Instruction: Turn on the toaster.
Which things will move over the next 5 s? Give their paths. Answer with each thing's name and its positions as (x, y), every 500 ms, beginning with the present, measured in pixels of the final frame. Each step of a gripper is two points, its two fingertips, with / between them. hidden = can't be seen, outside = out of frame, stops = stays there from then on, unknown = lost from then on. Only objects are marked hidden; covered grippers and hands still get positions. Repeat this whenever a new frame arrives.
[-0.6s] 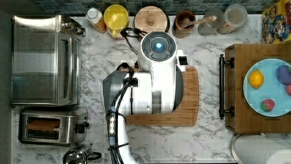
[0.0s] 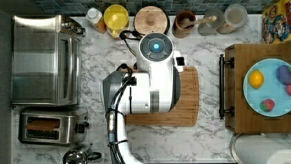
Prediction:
gripper: (151, 79)/(148, 77) (138, 89)/(134, 87) (119, 106)/(116, 104) (104, 121)/(100, 121) (94, 126)/(90, 125) (87, 128)/(82, 128) (81, 132)/(76, 132) (82, 136)/(78, 137) (83, 134)/(79, 134) (84, 129)/(80, 130) (84, 127)/(80, 127)

